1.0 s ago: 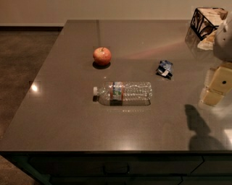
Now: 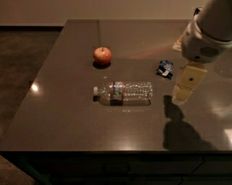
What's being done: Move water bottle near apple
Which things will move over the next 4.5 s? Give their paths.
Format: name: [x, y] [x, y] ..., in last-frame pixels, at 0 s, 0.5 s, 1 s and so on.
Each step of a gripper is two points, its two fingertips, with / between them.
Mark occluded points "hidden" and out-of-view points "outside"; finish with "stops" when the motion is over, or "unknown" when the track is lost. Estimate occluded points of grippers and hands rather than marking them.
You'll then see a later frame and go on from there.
clear plastic water bottle: [124, 91] [124, 91] [124, 91] [123, 90] [119, 88] [107, 81] [97, 76] [103, 68] [110, 62] [111, 66]
robot gripper: [177, 103]/[180, 80] [153, 107]/[156, 82] [140, 112]/[143, 86] [131, 110]/[134, 87] [126, 101]/[128, 87] [115, 92]/[116, 79] [105, 87]/[106, 74] [109, 78]/[110, 67] [116, 72]/[116, 61] [118, 76]/[118, 65]

